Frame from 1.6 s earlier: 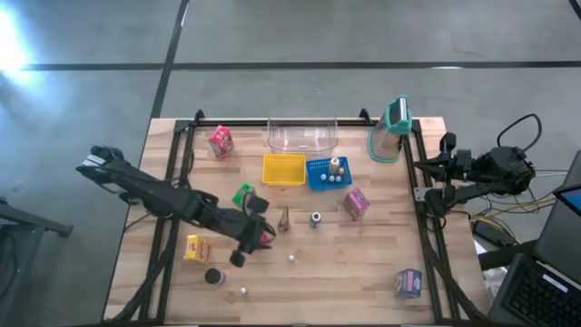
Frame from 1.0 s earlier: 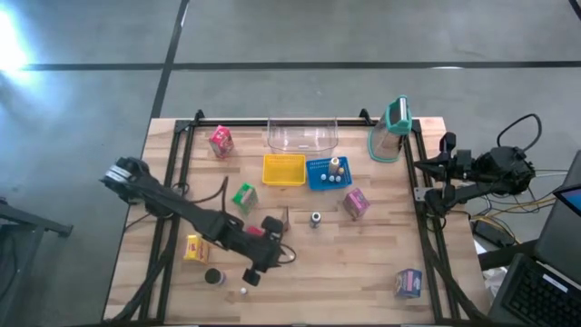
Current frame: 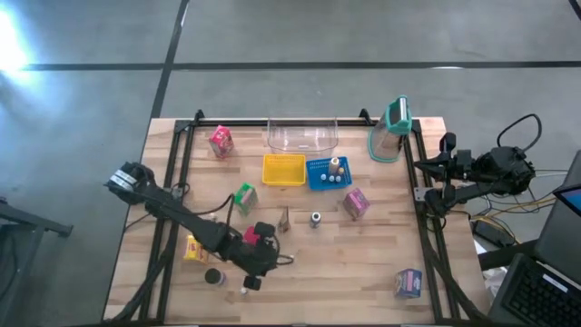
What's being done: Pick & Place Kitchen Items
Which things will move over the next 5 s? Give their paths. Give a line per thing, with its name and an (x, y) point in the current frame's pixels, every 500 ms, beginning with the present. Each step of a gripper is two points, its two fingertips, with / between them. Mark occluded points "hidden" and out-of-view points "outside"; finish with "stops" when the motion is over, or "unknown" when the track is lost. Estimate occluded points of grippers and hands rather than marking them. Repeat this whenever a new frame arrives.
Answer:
robot's left gripper: (279, 258)/(276, 269) (273, 266)/(272, 277) (283, 263)/(282, 275) (284, 262)/(283, 273) (283, 262)/(283, 273) (280, 258)/(281, 269) (281, 255)/(282, 266) (283, 259)/(284, 270) (282, 266)/(282, 278) (283, 272)/(283, 284) (286, 276)/(286, 287)

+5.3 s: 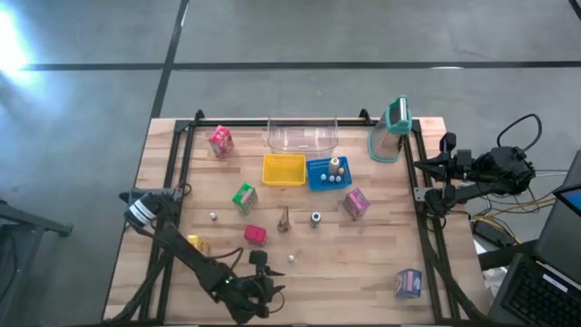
robot's left gripper: (285, 274)/(285, 286) (286, 263)/(289, 274) (283, 255)/(287, 265) (285, 250)/(288, 260) (286, 254)/(288, 264) (286, 256)/(288, 266) (288, 263)/(289, 274) (290, 262)/(290, 272) (292, 255)/(293, 269) stops

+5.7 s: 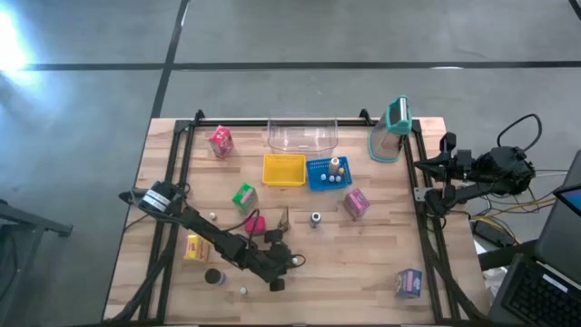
robot's left gripper: (294, 259)/(295, 266) (295, 259)/(295, 266) (296, 257)/(296, 266) (297, 258)/(297, 265) (297, 260)/(297, 267) (299, 261)/(299, 268) (302, 259)/(301, 266) (302, 256)/(301, 263) (301, 255)/(301, 262) (303, 254)/(302, 261) (307, 251)/(307, 259)
robot's right gripper: (412, 165)/(412, 165) (412, 165)/(412, 165) (412, 165)/(412, 165) (412, 164)/(412, 164) (420, 150)/(420, 150) (416, 172)/(416, 172) (364, 205)/(364, 205) (350, 222)/(349, 216) (352, 249)/(351, 239) (336, 246)/(338, 239) (314, 256)/(316, 244)

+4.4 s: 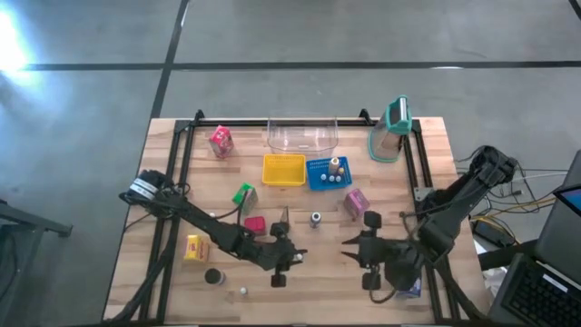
small white-capped bottle: (298, 257) (302, 255) (304, 254) (307, 253) (309, 253) (308, 252) (308, 252) (312, 247) (322, 236) (323, 187) (322, 169)
robot's left gripper: (303, 254)/(302, 261) (306, 251)/(306, 258) (310, 251)/(309, 259) (313, 250)/(312, 257) (315, 248)/(314, 256) (315, 248)/(315, 255) (315, 248)/(314, 255) (312, 246)/(312, 258) (294, 231)/(296, 246) (288, 223)/(290, 238) (287, 212)/(290, 227)
robot's right gripper: (341, 250)/(342, 243) (317, 252)/(319, 240) (312, 258)/(313, 248) (307, 257)/(309, 246) (306, 255)/(307, 247) (307, 253)/(307, 249) (307, 253)/(307, 250) (307, 253)/(308, 250) (317, 235)/(318, 232) (317, 182)/(318, 180) (316, 165)/(317, 163)

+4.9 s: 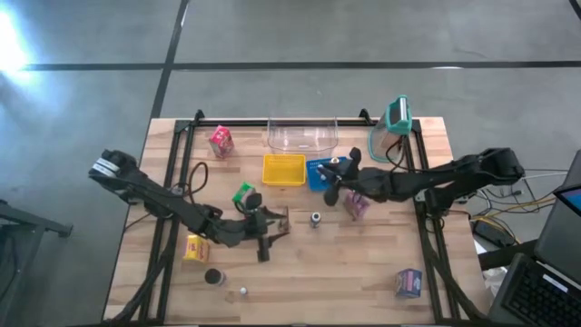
small white-capped bottle: (323, 169) (318, 168) (335, 218) (340, 245) (341, 244) (341, 244) (338, 247) stops
robot's left gripper: (287, 216)/(290, 231) (285, 212)/(288, 227) (286, 207)/(290, 221) (287, 203)/(291, 218) (287, 204)/(291, 218) (287, 203)/(291, 218) (287, 203)/(291, 217) (287, 203)/(291, 217) (286, 204)/(291, 218) (282, 220)/(284, 235) (266, 249)/(263, 265)
robot's right gripper: (318, 167)/(319, 164) (314, 166)/(315, 163) (333, 218)/(333, 215) (338, 247)/(338, 244) (339, 246)/(339, 243) (338, 246)/(338, 243) (335, 248)/(336, 245) (335, 251)/(336, 243) (337, 247)/(338, 238) (348, 236)/(348, 234) (356, 226)/(356, 226)

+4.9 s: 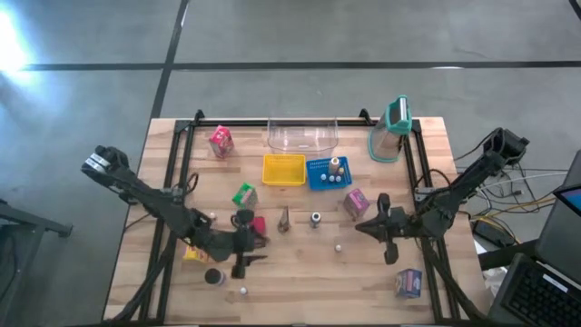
robot's left gripper: (269, 242)/(267, 258) (261, 249)/(259, 265) (270, 232)/(270, 247) (286, 215)/(283, 230) (303, 212)/(300, 226) (307, 208)/(304, 222) (305, 197)/(305, 211) (299, 190)/(299, 204) (285, 180)/(287, 194) (281, 176)/(283, 191) (281, 176)/(283, 191)
robot's right gripper: (355, 227)/(355, 227) (356, 225)/(356, 225) (356, 224)/(356, 224) (352, 219)/(352, 219) (351, 219)/(351, 219) (352, 215)/(352, 215) (341, 219)/(342, 214) (329, 221)/(332, 211) (317, 221)/(319, 214) (313, 220)/(316, 212) (313, 216)/(314, 214)

